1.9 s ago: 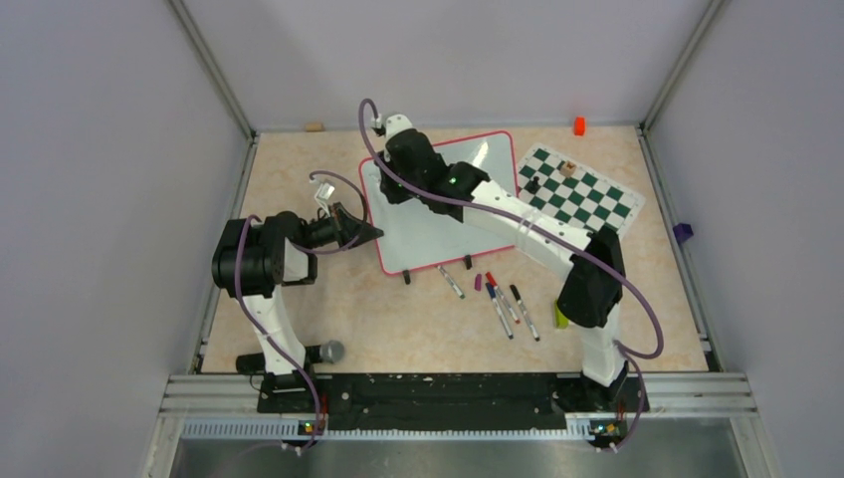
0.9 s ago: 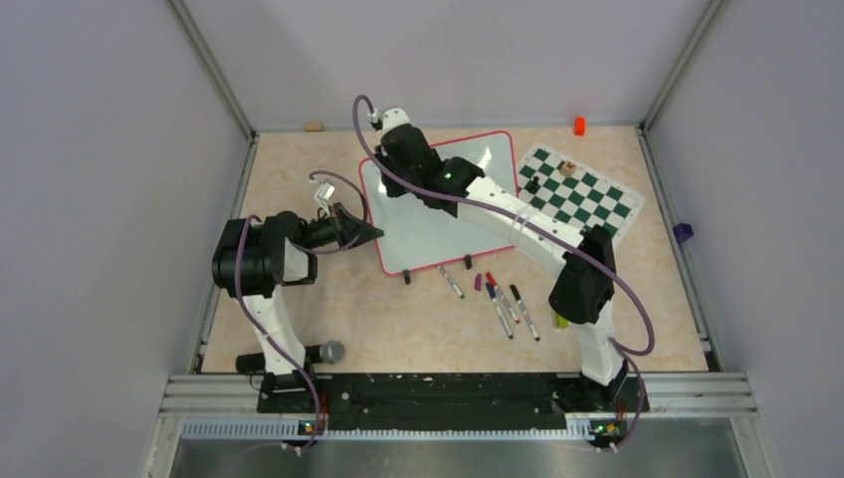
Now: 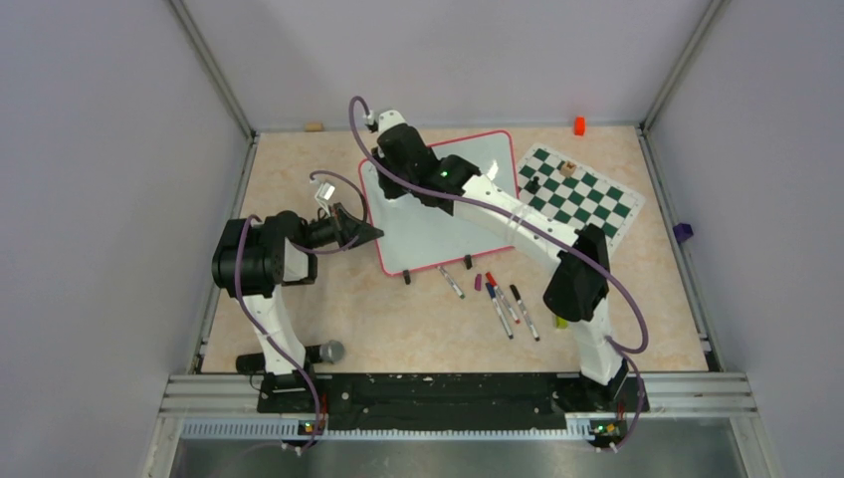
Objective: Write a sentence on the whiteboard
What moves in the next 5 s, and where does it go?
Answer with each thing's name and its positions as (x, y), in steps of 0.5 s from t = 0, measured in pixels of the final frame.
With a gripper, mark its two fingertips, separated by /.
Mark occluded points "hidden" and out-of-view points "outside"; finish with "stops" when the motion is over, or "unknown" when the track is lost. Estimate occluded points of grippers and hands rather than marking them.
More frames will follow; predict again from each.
robot's right gripper: (383, 183)/(384, 182) (385, 187)/(386, 187) (388, 187)/(390, 187) (393, 193)/(395, 192) (393, 197)/(394, 196) (388, 200)/(390, 199) (390, 199)/(391, 199) (411, 183)/(412, 182) (403, 183)/(404, 182) stops

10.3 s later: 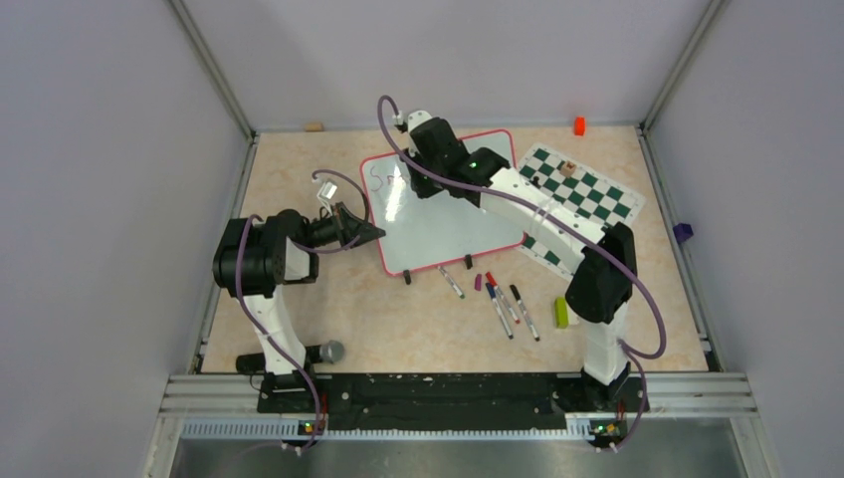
purple marker: (415, 181) (418, 184) (423, 180) (426, 175) (431, 172) (435, 168) (437, 167) (434, 168) stops
robot's right gripper: (417, 184)/(418, 184) (420, 186)/(422, 185) (426, 192)/(427, 191) (426, 187)/(427, 186) (431, 166)/(432, 165) (436, 165)/(437, 165) (433, 161)/(435, 161) (430, 170)/(431, 169) (430, 168)/(431, 168) (431, 168)/(432, 167) (434, 174)/(435, 173)

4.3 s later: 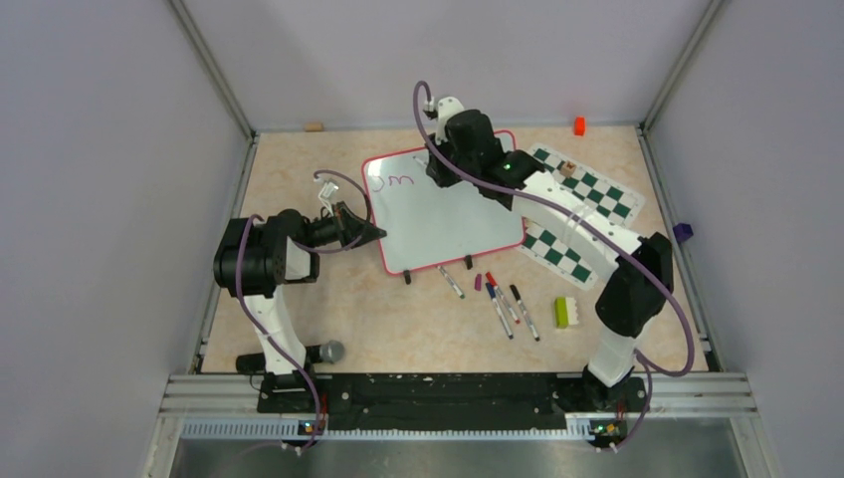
purple marker: (430, 169) (431, 172) (431, 174) (430, 173) (431, 178) (432, 187) (435, 176) (438, 165) (439, 168) (441, 177) (443, 184)
robot's right gripper: (430, 169)/(432, 169) (434, 174)/(435, 173) (433, 176)/(434, 175) (431, 175)/(432, 174) (431, 177)/(432, 177) (434, 190)/(436, 189) (433, 182)/(435, 181) (436, 165)/(438, 165) (439, 166)/(440, 166) (441, 180)/(442, 179) (442, 189)/(444, 188)

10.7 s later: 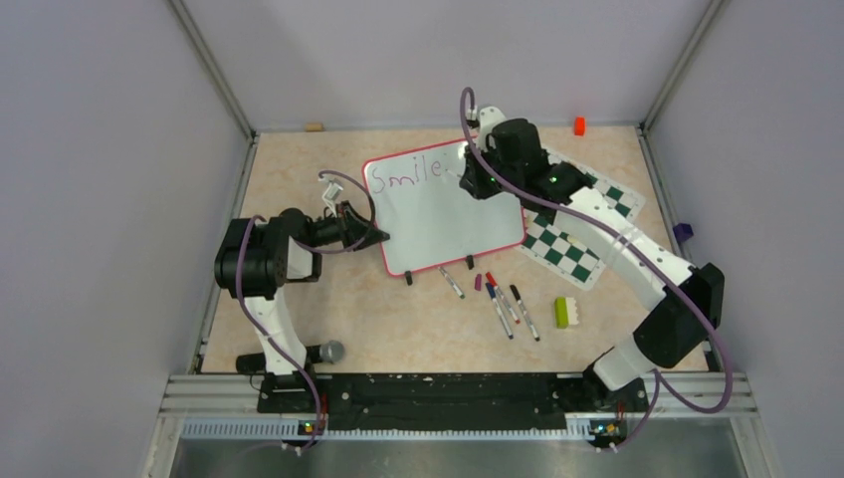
purple marker: (466, 181) (467, 181) (471, 180) (470, 181) (467, 183) (465, 184) (462, 182) (460, 180) (429, 212) (425, 215) (425, 217)
robot's right gripper: (464, 181)/(465, 181) (466, 179)/(467, 179) (475, 176)/(476, 176) (470, 183)/(472, 182) (466, 184)/(467, 184) (467, 185)/(468, 184) (467, 189)/(468, 188) (460, 183)/(461, 183) (429, 209)/(430, 208) (423, 214)/(424, 214) (421, 220)/(422, 219)

